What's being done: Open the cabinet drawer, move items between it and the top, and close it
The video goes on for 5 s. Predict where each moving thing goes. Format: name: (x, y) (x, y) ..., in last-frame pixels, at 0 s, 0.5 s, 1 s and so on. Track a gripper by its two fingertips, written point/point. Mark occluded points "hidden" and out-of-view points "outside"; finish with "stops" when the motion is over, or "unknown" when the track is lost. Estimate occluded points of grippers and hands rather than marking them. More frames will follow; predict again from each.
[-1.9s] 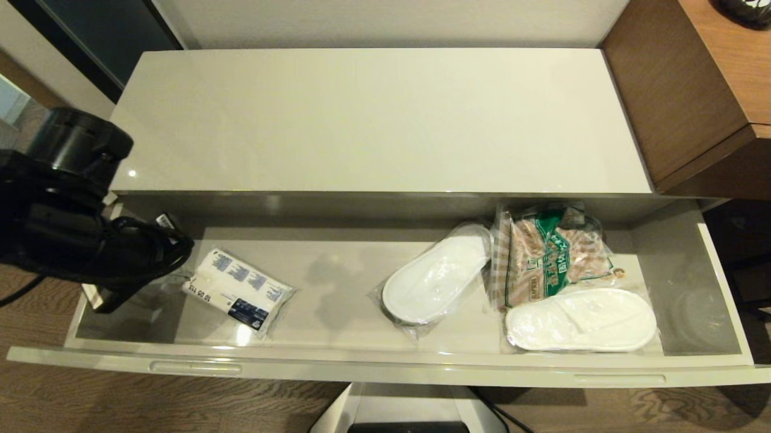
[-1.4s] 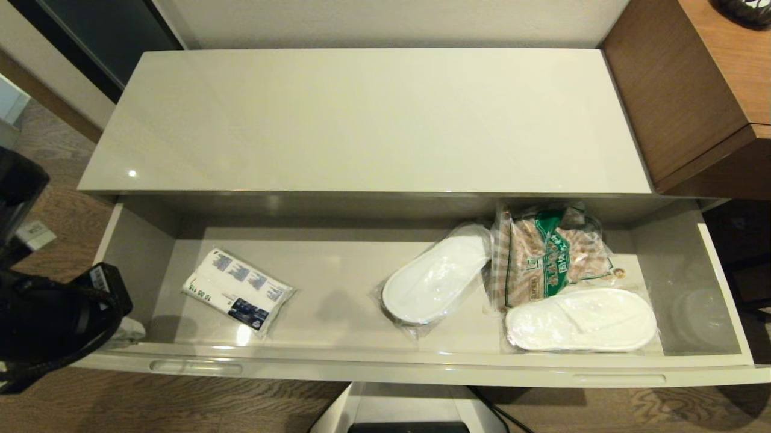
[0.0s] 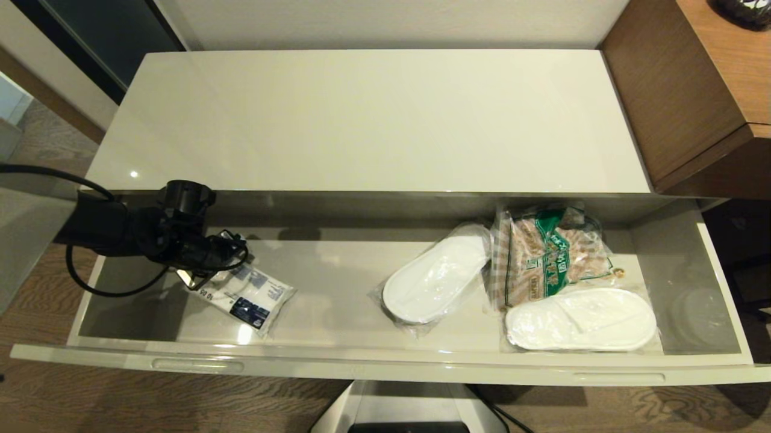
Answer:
white and blue tissue pack: (240, 291) (236, 305) (234, 308) (232, 313) (227, 317) (224, 316) (219, 310) (189, 299) (167, 241) (208, 153) (243, 133)
black robot gripper: (212, 296)/(246, 265) (211, 308)/(247, 277) (211, 316)/(246, 284) (211, 327)/(245, 292) (210, 331)/(238, 300) (217, 322)/(228, 309) (203, 311)/(212, 300) (147, 294)/(155, 280) (121, 237)/(129, 221) (185, 146)/(192, 132) (241, 131)/(246, 120)

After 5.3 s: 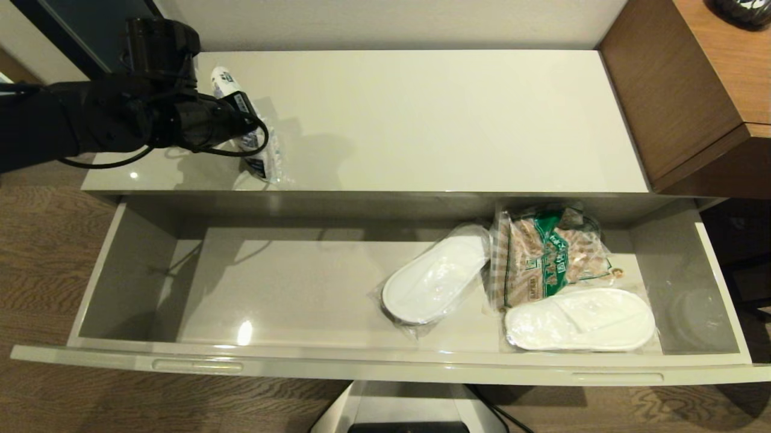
white and blue tissue pack: (243, 126) (236, 132) (239, 129) (257, 119) (263, 116) stops
black robot gripper: (242, 127)/(247, 117) (235, 135)/(243, 120) (228, 142)/(247, 111) (224, 122)/(250, 80) (216, 126)/(243, 84) (181, 272)/(201, 229) outside outside outside outside outside

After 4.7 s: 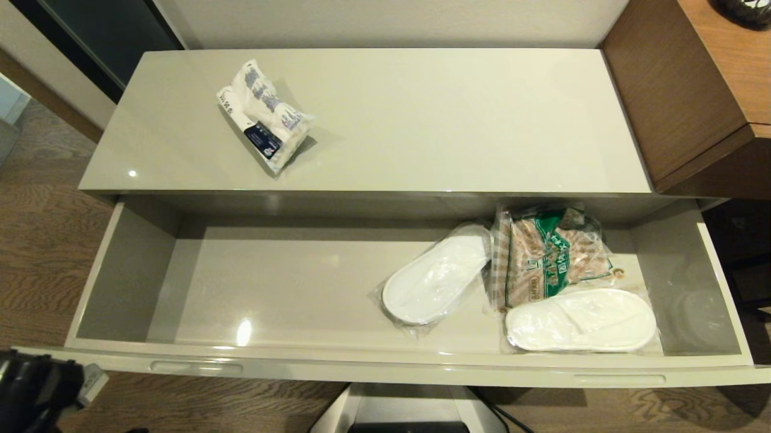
glossy beige cabinet drawer: (398, 292) (398, 291) (402, 272) (406, 240) (407, 231) stops
black robot gripper: outside outside (190, 345)/(195, 338) (178, 315)/(183, 308) (160, 319)/(164, 312) (84, 380)/(86, 371) outside outside outside outside outside

